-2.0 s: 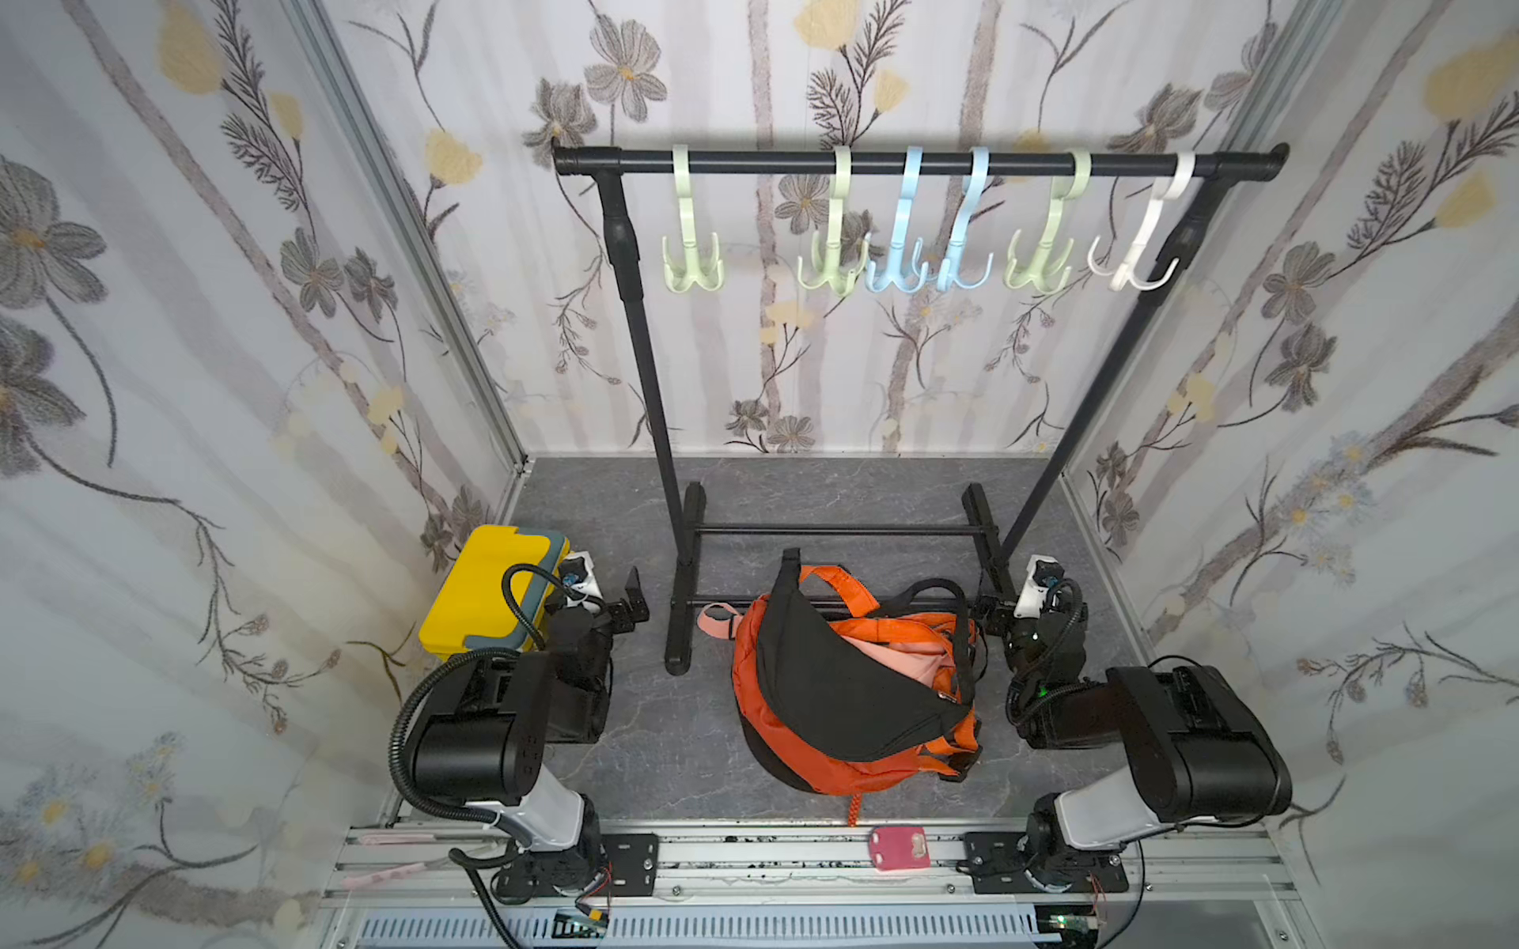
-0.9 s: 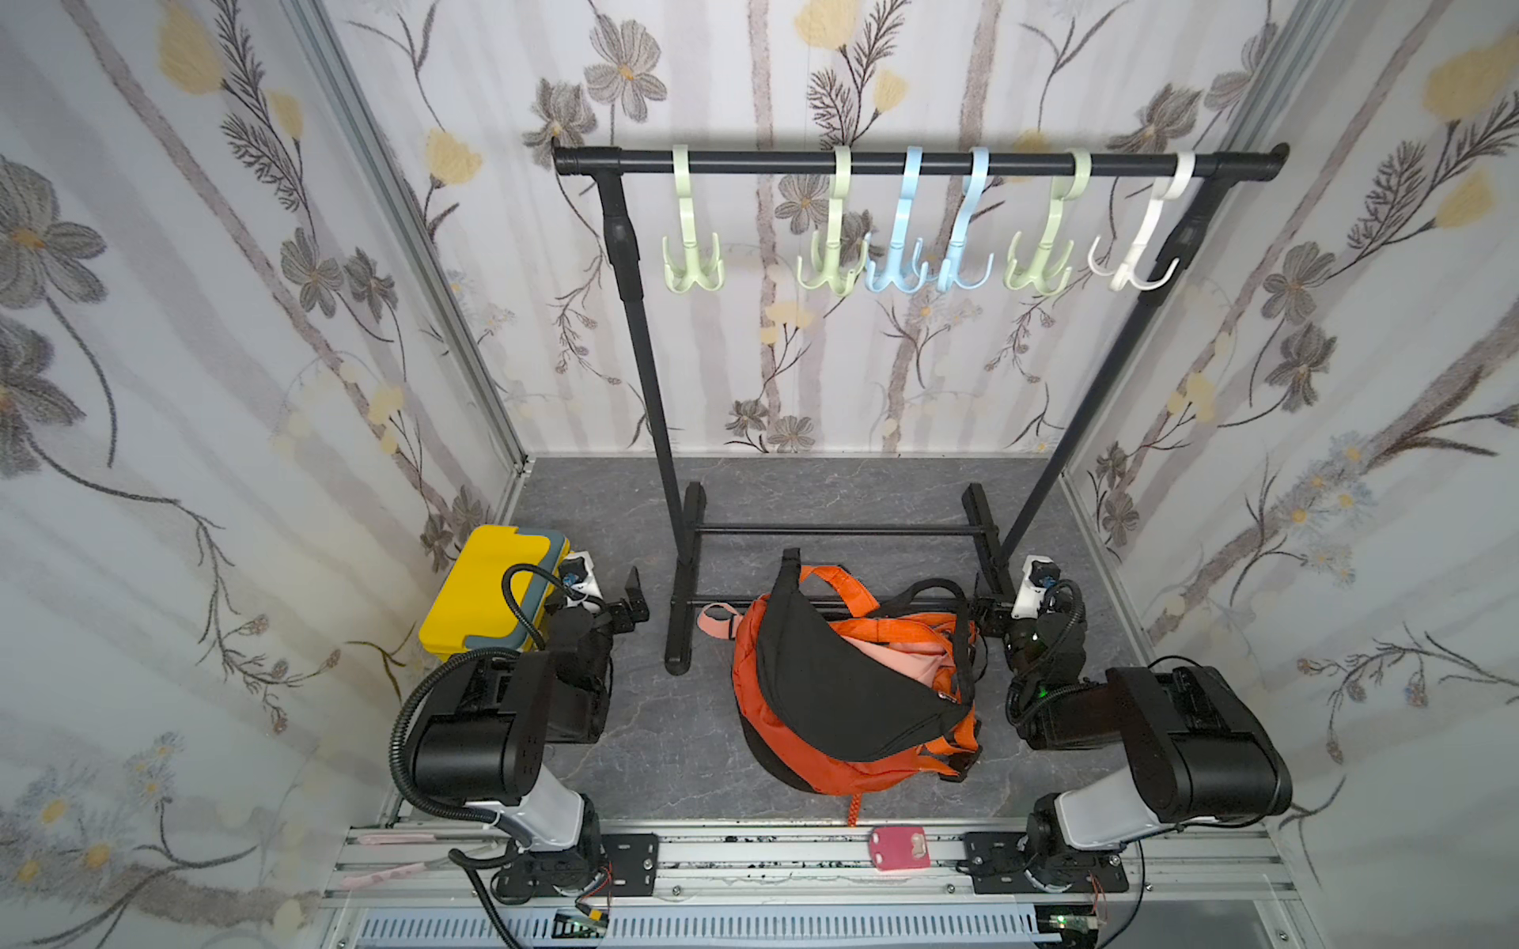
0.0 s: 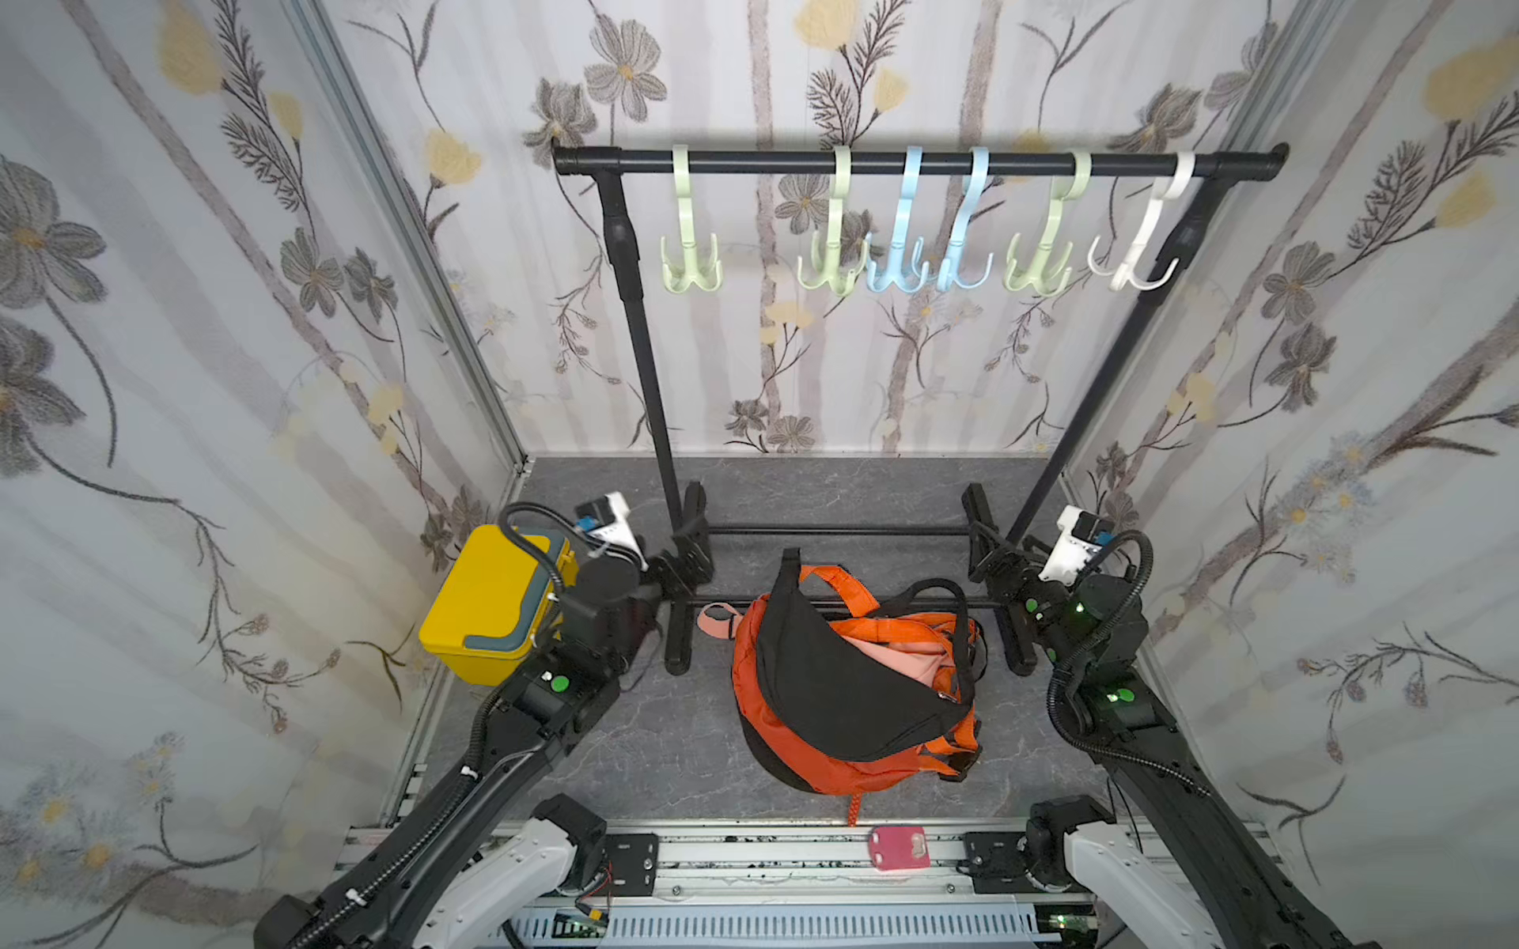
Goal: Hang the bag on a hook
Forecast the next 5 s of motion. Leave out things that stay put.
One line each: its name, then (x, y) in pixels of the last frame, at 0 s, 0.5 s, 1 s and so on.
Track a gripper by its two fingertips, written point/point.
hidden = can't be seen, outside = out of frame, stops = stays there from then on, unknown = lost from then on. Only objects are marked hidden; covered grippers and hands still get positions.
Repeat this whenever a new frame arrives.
black sling bag: (847, 679) (847, 679) (858, 677) (855, 631) (851, 608) (853, 621) (860, 625) (868, 624) stops
orange bag: (854, 688) (854, 688) (859, 688) (853, 670) (846, 656) (844, 655) (843, 659) (844, 667) stops
left gripper: (691, 527)/(707, 569) (768, 643)/(779, 678) (790, 657)/(799, 689) (793, 604)/(798, 626) (793, 578)/(795, 595) (795, 589)/(795, 605) (806, 590)/(800, 613) (825, 585)/(807, 618) (844, 580)/(815, 623) (925, 549)/(896, 590) (941, 520)/(928, 551)
right gripper: (980, 529)/(973, 569) (913, 573)/(916, 613) (917, 588)/(917, 626) (930, 594)/(942, 633) (925, 591)/(947, 633) (912, 582)/(935, 628) (921, 555)/(939, 596) (945, 515)/(952, 545) (968, 475)/(966, 494) stops

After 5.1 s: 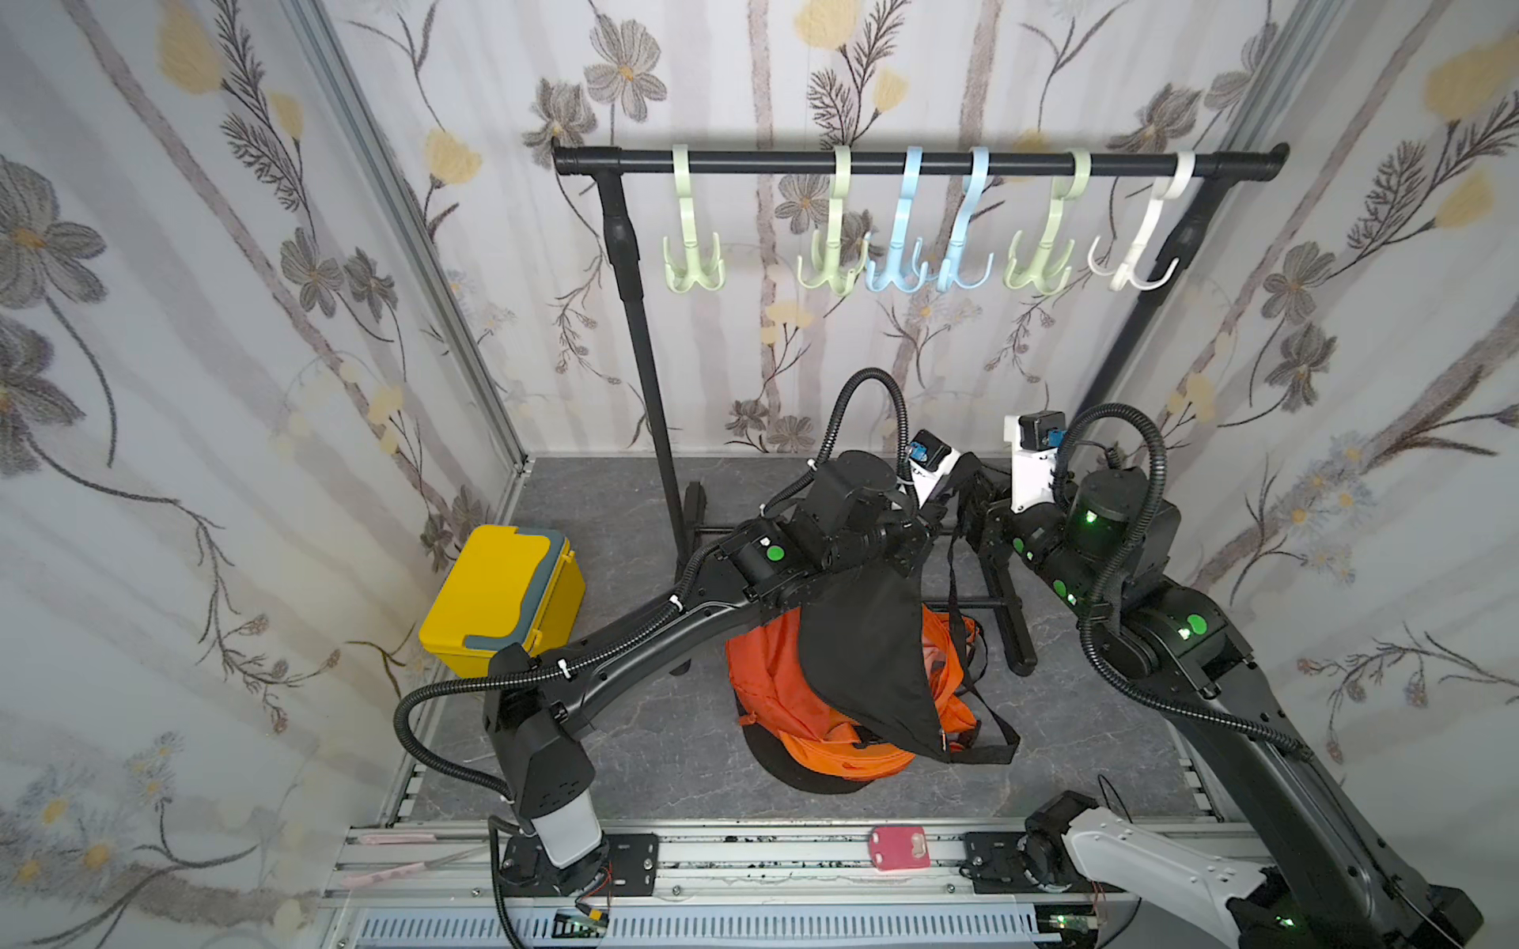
black sling bag: (876, 633) (872, 616) (865, 587) (890, 530) (955, 503) (972, 492) (973, 491) (976, 496) (970, 489) stops
left gripper: (940, 515)/(930, 543) (912, 504)/(909, 520) (886, 485)/(885, 502) (934, 425)/(932, 443) (989, 393)/(987, 410) (1009, 380)/(1006, 397) (1010, 381)/(1007, 397) (1004, 382)/(1002, 399) (999, 377)/(996, 393) stops
right gripper: (968, 470)/(964, 486) (989, 485)/(984, 502) (1011, 494)/(1007, 513) (1086, 412)/(1078, 431) (1167, 306)/(1157, 325) (1162, 262)/(1152, 281) (1131, 284)/(1121, 302) (1128, 300)/(1118, 319) (1147, 283)/(1138, 302) (1162, 270)/(1152, 289) (1156, 267)/(1147, 286)

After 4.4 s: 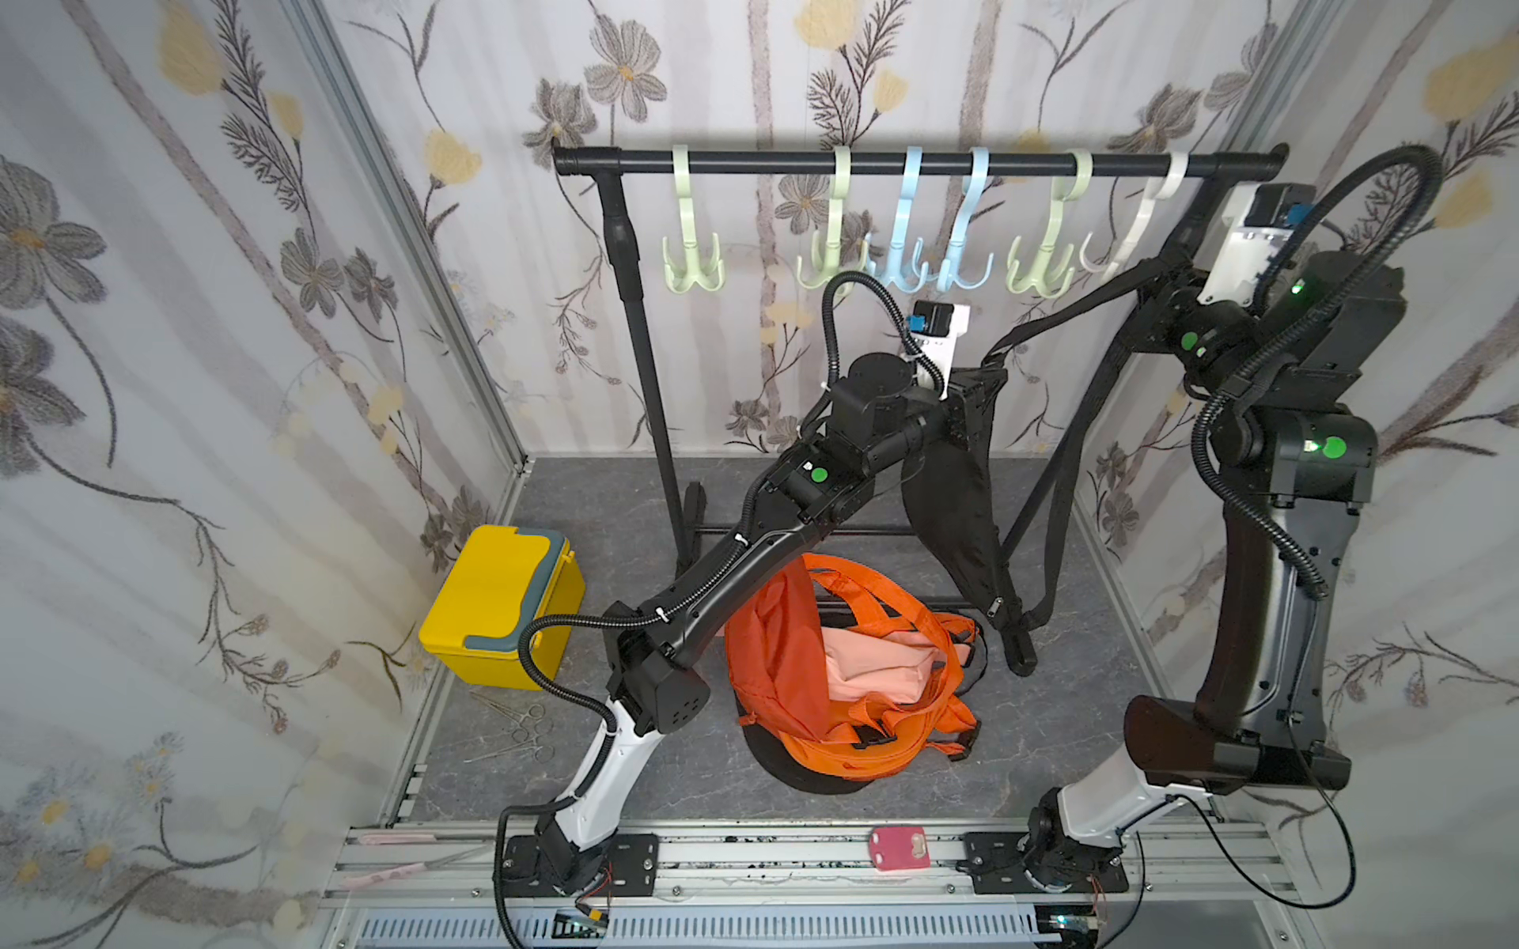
black sling bag: (966, 484) (969, 480) (972, 475) (977, 486) (970, 496) (978, 487) (967, 473) (973, 487) (956, 496) (927, 496) (936, 504)
left gripper: (994, 372)/(992, 389) (1002, 369)/(1000, 386) (1010, 366)/(1007, 383) (1015, 371)/(1013, 388) (1012, 390)/(1009, 405) (1011, 369)/(1009, 385) (1000, 363)/(997, 380) (1001, 378)/(998, 395) (975, 390)/(974, 406) (935, 389)/(935, 405) (928, 391)/(927, 407)
right gripper: (1163, 270)/(1154, 289) (1158, 267)/(1148, 286) (1152, 264)/(1143, 283) (1126, 280)/(1117, 299) (1157, 290)/(1147, 309) (1178, 263)/(1169, 282) (1148, 254)/(1138, 273) (1137, 284)/(1128, 303) (1127, 369)/(1117, 387) (1121, 424)/(1112, 440) (1142, 381)/(1132, 398)

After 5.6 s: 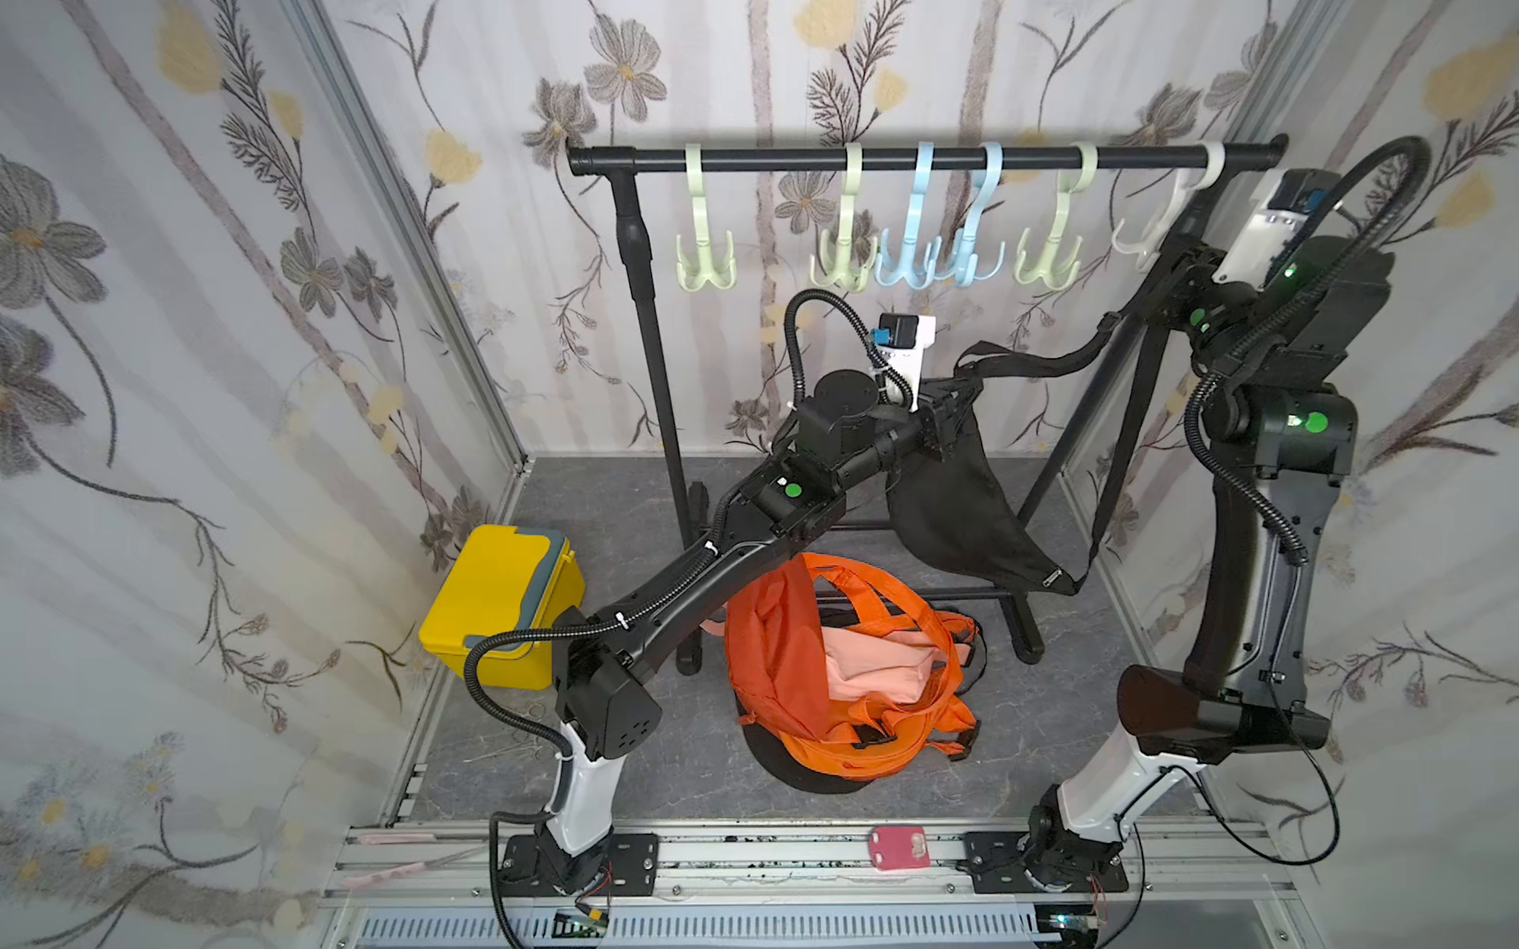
black sling bag: (966, 493) (952, 499) (938, 505) (869, 558) (871, 567) (868, 568) (865, 569) stops
black clothes rack: (897, 361) (900, 359) (902, 358) (902, 358) (902, 358) (902, 358) (902, 358) (902, 358) (883, 361) (846, 360) (840, 358)
white plastic hook: (1168, 209) (1165, 209) (1163, 209) (1163, 209) (1163, 209) (1163, 207) (1163, 206) (1163, 204) (1161, 197) (1118, 194) (1098, 193)
left gripper: (971, 389)/(968, 406) (949, 397)/(947, 414) (928, 406)/(926, 422) (854, 479)/(852, 496) (838, 529)/(835, 546) (833, 531)/(831, 547) (828, 532)/(826, 549) (824, 534)/(821, 550) (821, 531)/(819, 548) stops
right gripper: (1177, 256)/(1168, 275) (1164, 272)/(1155, 291) (1151, 287)/(1142, 306) (1061, 467)/(1054, 486) (1047, 415)/(1042, 434) (1079, 360)/(1073, 380) (1112, 304)/(1104, 327) (1144, 249)/(1135, 273) (1130, 242)/(1120, 270) (1088, 241)/(1086, 270) (1064, 248)/(1064, 274)

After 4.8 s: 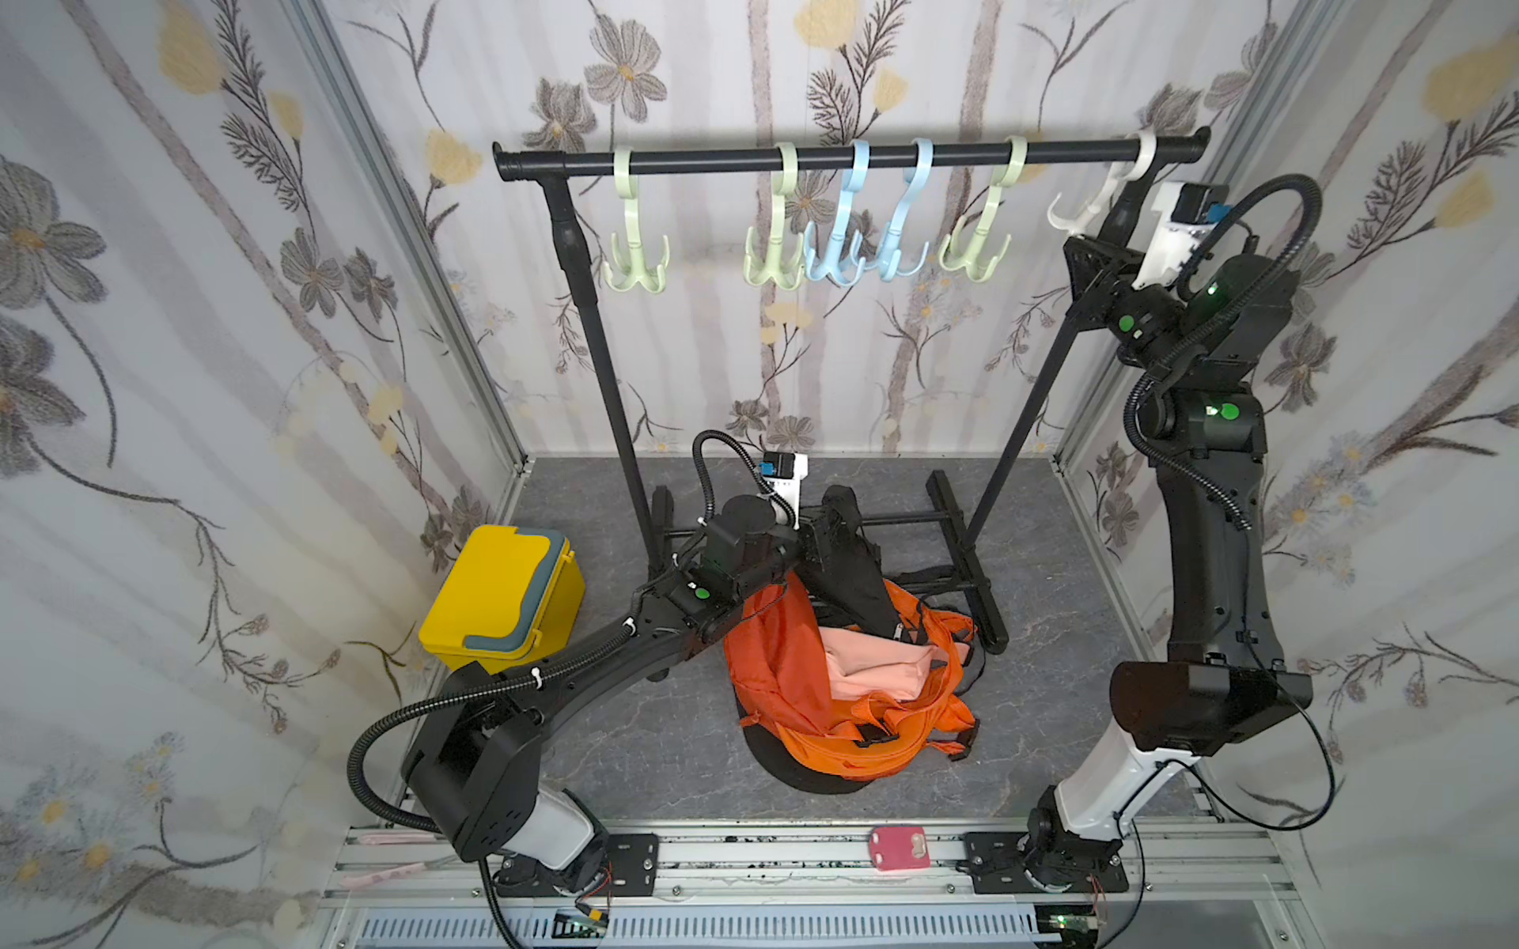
black clothes rack: (838, 358) (843, 358) (843, 358) (843, 358) (843, 358) (843, 358) (845, 358) (845, 358) (845, 358) (849, 372) (853, 386)
white plastic hook: (1104, 192) (1089, 195) (1097, 190) (1096, 211) (1089, 211) (1066, 210) (1051, 213) (1051, 216) (1049, 216) (1065, 232) (1081, 247)
right gripper: (1073, 240)/(1073, 268) (1051, 261)/(1051, 282) (1021, 258)/(1027, 286) (994, 288)/(998, 316) (1040, 297)/(1040, 332) (1041, 264)/(1040, 295) (1025, 273)/(1028, 308) (1077, 360)/(1066, 401) (1033, 356)/(1033, 394) (1037, 382)/(1034, 421) (1042, 407)/(1036, 449)

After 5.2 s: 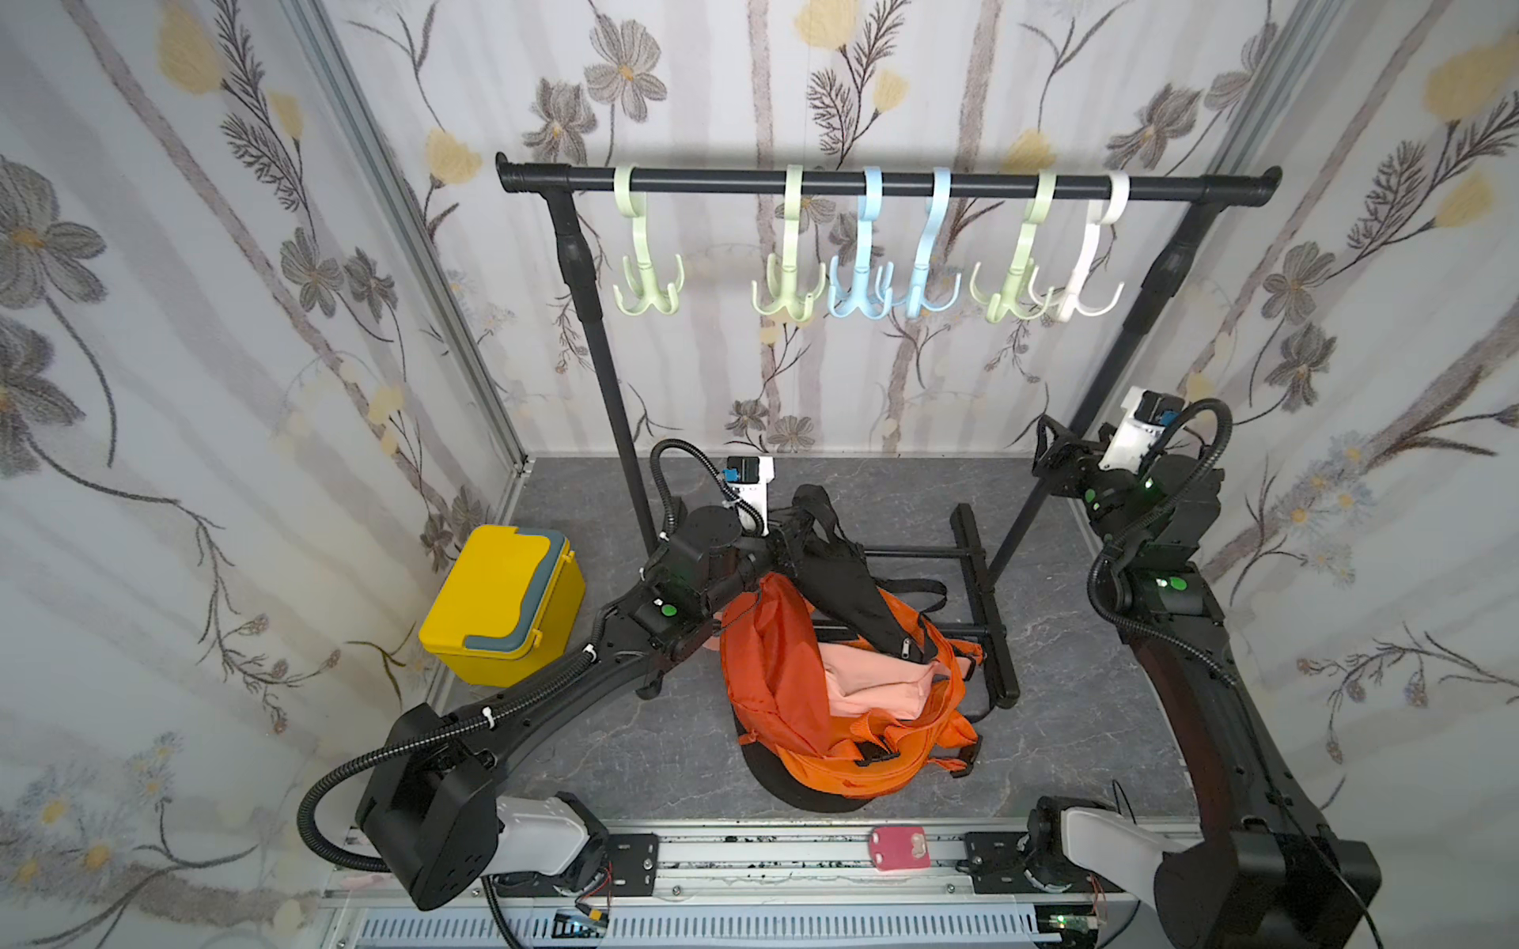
black sling bag: (840, 577) (846, 578) (848, 578) (841, 572) (845, 559) (864, 548) (877, 541) (905, 505) (961, 503) (942, 479) (940, 508)
left gripper: (783, 539)/(781, 555) (795, 534)/(793, 551) (799, 533)/(797, 550) (789, 536)/(787, 553) (799, 528)/(787, 557) (849, 511)/(823, 559) (904, 499)/(888, 532) (913, 468)/(903, 489) (976, 434)/(968, 453) (959, 413)/(952, 432) (952, 425)/(945, 444)
right gripper: (1044, 418)/(1037, 460) (932, 509)/(932, 542) (857, 556)/(864, 582) (874, 523)/(878, 547) (924, 479)/(919, 498) (949, 450)/(944, 469) (989, 432)/(982, 452) (1081, 388)/(1072, 409) (1156, 301)/(1146, 325) (1123, 363)/(1116, 384) (992, 520)/(997, 577)

